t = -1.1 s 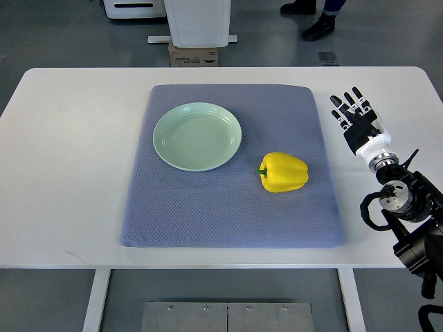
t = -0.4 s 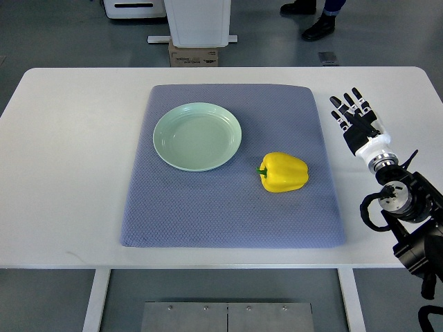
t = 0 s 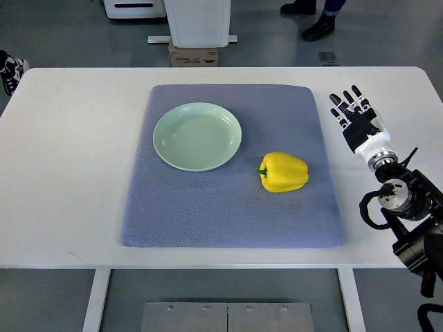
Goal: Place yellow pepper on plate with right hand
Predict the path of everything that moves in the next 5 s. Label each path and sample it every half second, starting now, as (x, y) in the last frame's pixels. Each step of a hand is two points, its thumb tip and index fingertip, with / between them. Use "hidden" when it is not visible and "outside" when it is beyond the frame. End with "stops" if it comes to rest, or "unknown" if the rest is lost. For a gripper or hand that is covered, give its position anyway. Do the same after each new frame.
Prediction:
black and white robot hand: (331, 95)/(353, 86) (330, 97)/(353, 89) (331, 94)/(354, 86) (333, 93)/(355, 76) (322, 106)/(337, 73) (293, 139)/(290, 79) (286, 170)/(266, 109) (279, 184)/(254, 124) (285, 192)/(259, 135) (286, 192)/(261, 146) (284, 185)/(261, 148)

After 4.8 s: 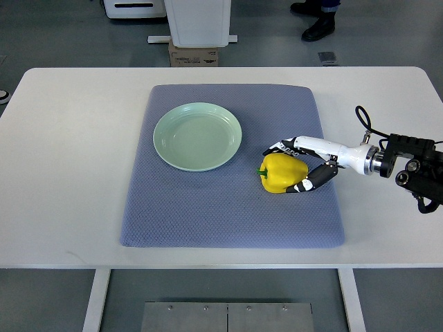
yellow bell pepper: (283, 173) (277, 159) (244, 154) (212, 150) (189, 144) (197, 137) (204, 133) (208, 139) (211, 144) stops
black and white robot hand: (287, 190)/(263, 154) (278, 176)/(258, 138) (246, 170)/(228, 133) (213, 165)/(198, 127) (189, 159)/(178, 121) (196, 151)/(189, 115) (201, 145)/(198, 107) (200, 144)/(198, 96) (205, 137)/(208, 82) (241, 112)/(259, 68) (282, 103)/(309, 69)

